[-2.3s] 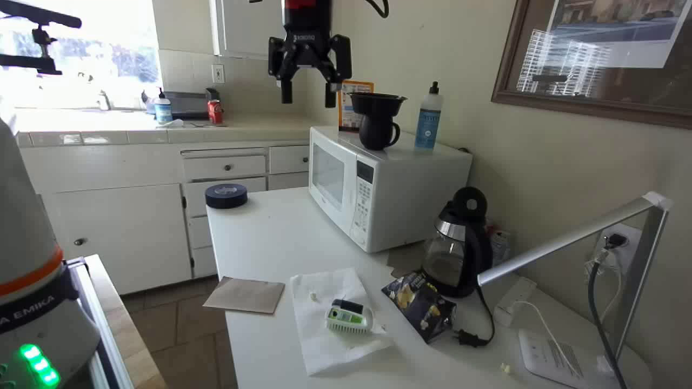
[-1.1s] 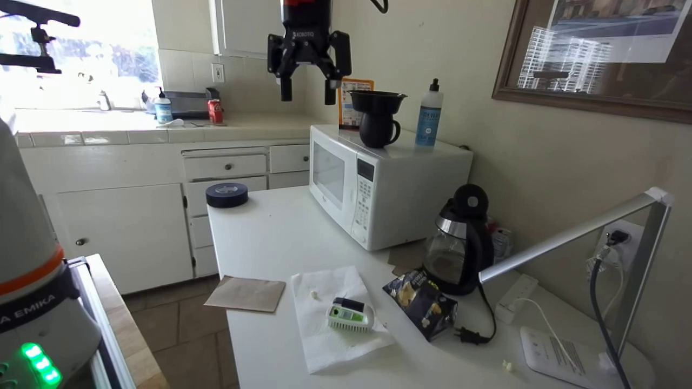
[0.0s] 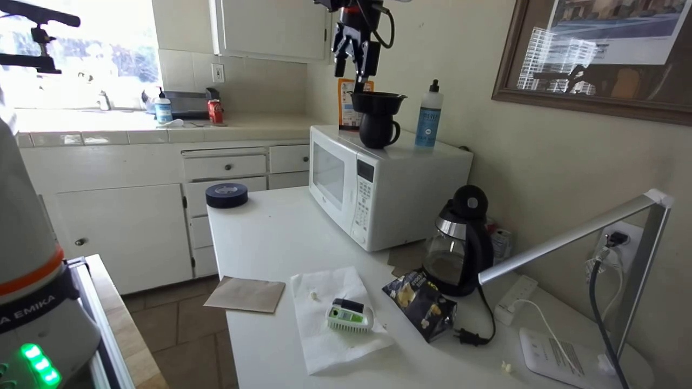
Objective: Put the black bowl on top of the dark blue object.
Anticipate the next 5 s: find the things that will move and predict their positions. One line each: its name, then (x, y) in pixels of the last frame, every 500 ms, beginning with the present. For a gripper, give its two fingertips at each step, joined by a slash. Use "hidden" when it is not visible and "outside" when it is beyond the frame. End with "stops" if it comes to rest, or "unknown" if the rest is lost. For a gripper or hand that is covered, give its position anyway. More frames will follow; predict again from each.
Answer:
black bowl: (377, 104) (377, 104) (377, 104) (377, 104) (374, 101) (359, 92) (323, 81) (287, 69) (274, 65) (254, 77) (223, 103)
gripper: (358, 94)/(340, 79) (385, 95)/(377, 75) (391, 99)/(384, 80) (389, 105)/(384, 91) (383, 104)/(382, 102) (380, 89)/(379, 88) (355, 64)/(353, 62) (308, 64)/(306, 63) (295, 70)/(294, 68) (281, 78)/(280, 76) (244, 111)/(243, 109)

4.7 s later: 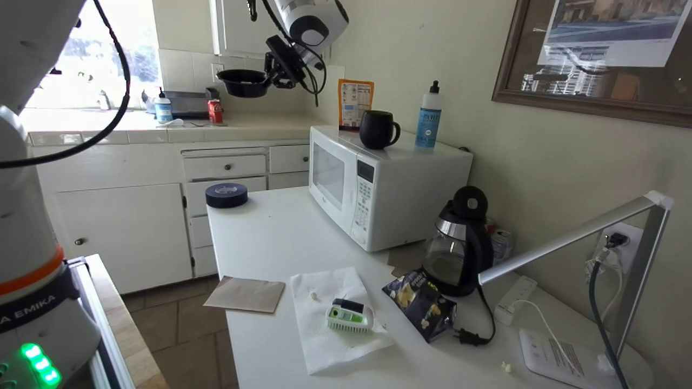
black bowl: (245, 82) (222, 112) (220, 140) (220, 146) (217, 153) (217, 170) (219, 178) (222, 181) stops
gripper: (266, 88)/(265, 86) (238, 122)/(237, 120) (238, 148)/(237, 146) (239, 152)/(238, 150) (237, 159)/(236, 157) (237, 174)/(236, 173) (239, 182)/(238, 181) (242, 185)/(241, 184) (247, 187)/(237, 177) (255, 175)/(243, 157) (246, 165)/(239, 149)

